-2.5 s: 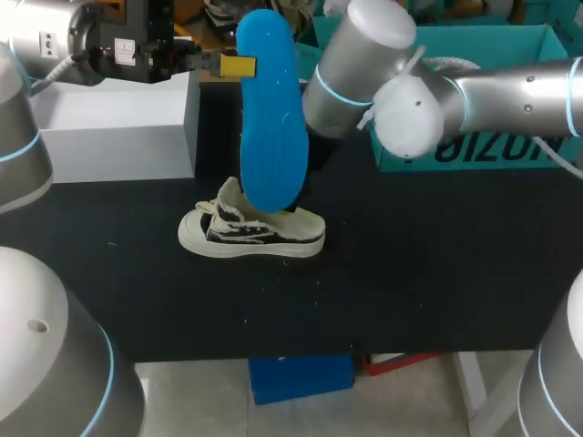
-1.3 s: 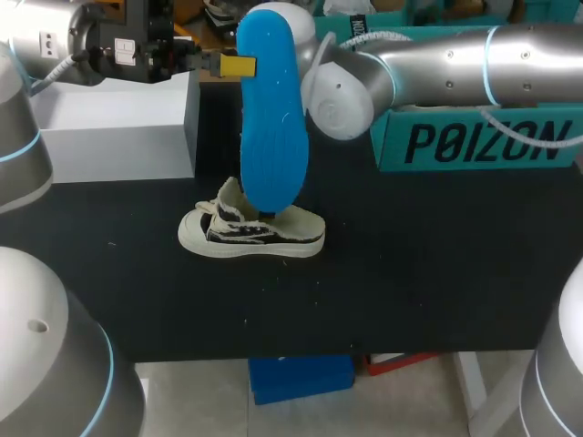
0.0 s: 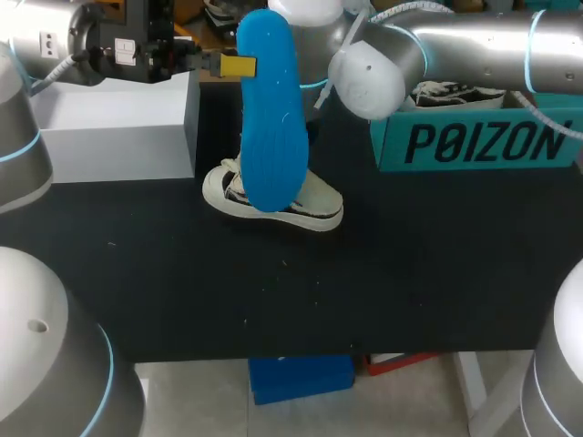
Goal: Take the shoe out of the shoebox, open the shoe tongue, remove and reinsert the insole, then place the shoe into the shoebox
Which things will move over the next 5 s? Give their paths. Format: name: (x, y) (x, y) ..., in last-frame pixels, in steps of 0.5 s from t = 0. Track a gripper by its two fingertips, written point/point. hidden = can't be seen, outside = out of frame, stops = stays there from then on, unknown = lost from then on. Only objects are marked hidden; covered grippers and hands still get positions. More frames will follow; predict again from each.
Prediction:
black and white canvas sneaker: (271, 194) (278, 191) (286, 188) (288, 192) (289, 197) (290, 203) stops
robot's right gripper: (286, 183)/(286, 183) (312, 168)/(312, 168) (308, 177)/(309, 177) (305, 197)/(306, 196) (308, 206)/(308, 206) (308, 210)/(309, 210) (297, 201)/(330, 204) (296, 177)/(340, 187) (309, 169)/(350, 184) (316, 140)/(350, 162) (327, 127)/(352, 155)

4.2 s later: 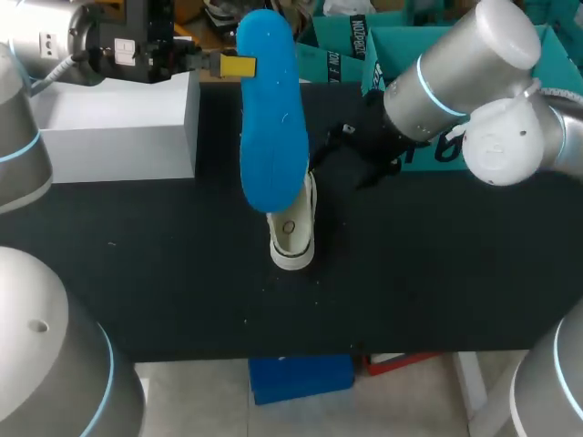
blue and white insole: (273, 114) (273, 114) (273, 114) (280, 109) (284, 129) (284, 130) (269, 191) (241, 245) (245, 246) (250, 242) (262, 215)
robot's left gripper: (256, 65)/(255, 65) (256, 65)/(255, 65) (256, 65)/(255, 65) (261, 66)/(259, 67) (269, 119)/(268, 122) (268, 124)/(267, 128) (251, 191)/(250, 194) (224, 266)/(224, 269) (231, 296)/(231, 298) (237, 276)/(237, 278) (251, 243)/(251, 245)
robot's right gripper: (310, 168)/(349, 185) (323, 132)/(354, 157) (328, 124)/(349, 153) (335, 116)/(344, 146) stops

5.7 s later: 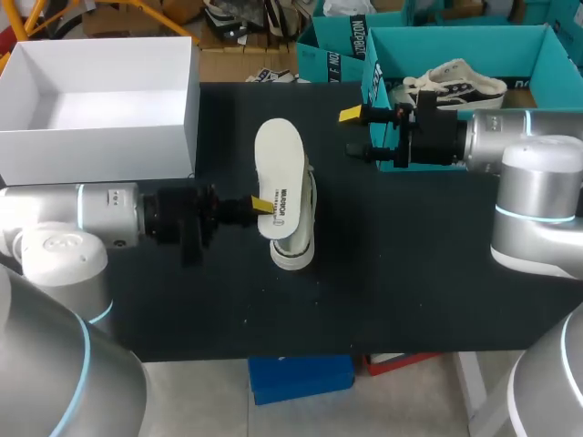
robot's left gripper: (272, 210)/(272, 212) (273, 210)/(272, 211) (273, 210)/(272, 211) (272, 210)/(272, 211) (272, 210)/(272, 211) (273, 210)/(272, 213) (262, 189)/(246, 217) (275, 174)/(240, 198) (291, 173)/(244, 181) (295, 174)/(243, 180) (305, 164)/(252, 170)
robot's right gripper: (339, 118)/(343, 147) (325, 130)/(330, 157) (295, 138)/(303, 165) (279, 144)/(287, 171) (276, 159)/(281, 174) (279, 167)/(279, 169) stops

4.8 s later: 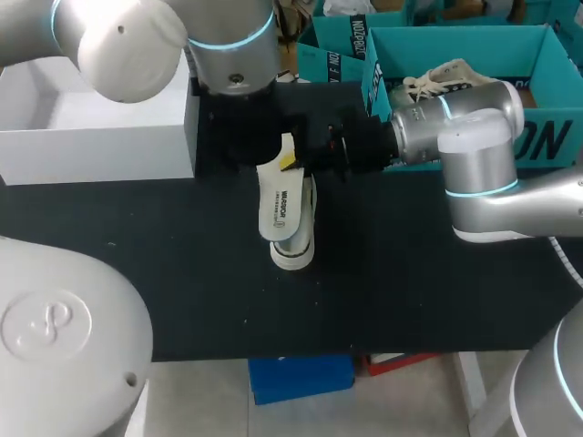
robot's left gripper: (298, 165)/(244, 172) (306, 163)/(253, 169) (303, 145)/(251, 149) (302, 121)/(253, 127) (305, 105)/(259, 112) (310, 101)/(264, 107) (309, 128)/(261, 134) (307, 156)/(255, 163) (303, 179)/(250, 185) (290, 164)/(239, 178) (254, 160)/(213, 187)

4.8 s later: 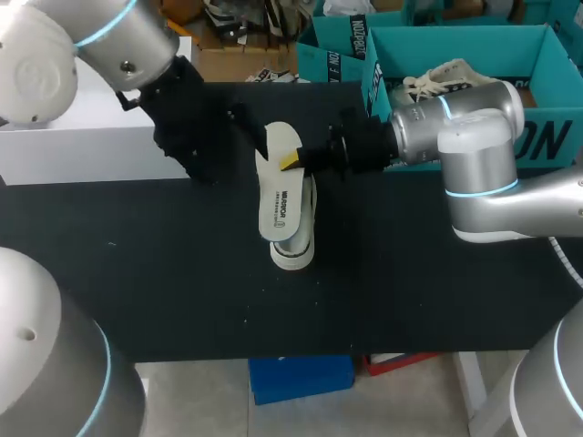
robot's left gripper: (269, 158)/(223, 180) (244, 155)/(212, 188) (245, 151)/(217, 185) (258, 148)/(238, 185) (253, 152)/(241, 194) (233, 143)/(229, 187) (220, 151)/(227, 186) (235, 154)/(245, 187) (257, 160)/(262, 185) (267, 167)/(270, 183) (272, 170)/(274, 182)

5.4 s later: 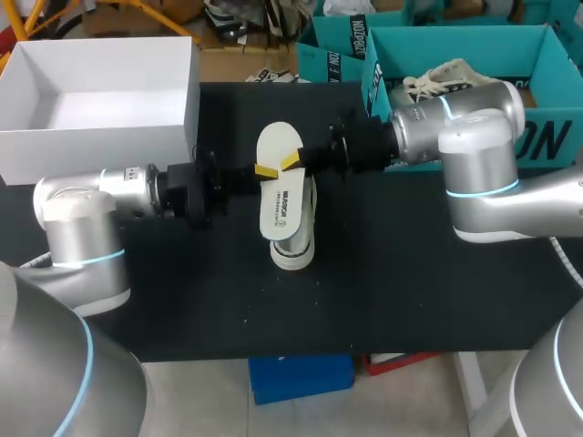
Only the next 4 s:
blue and white insole: (281, 181) (277, 186) (249, 207) (228, 239) (228, 263) (237, 264) (256, 252) (273, 243) (277, 234)
robot's left gripper: (277, 176)/(277, 178) (273, 179)/(273, 182) (247, 198)/(247, 200) (226, 228)/(225, 230) (225, 251)/(224, 253) (237, 257)/(235, 259) (256, 244)/(254, 246) (274, 235)/(272, 237) (277, 227)/(275, 229)
robot's right gripper: (279, 167)/(280, 169) (278, 159)/(284, 174) (293, 158)/(309, 186) (327, 167)/(350, 195) (348, 178)/(374, 206) (357, 181)/(384, 210) stops

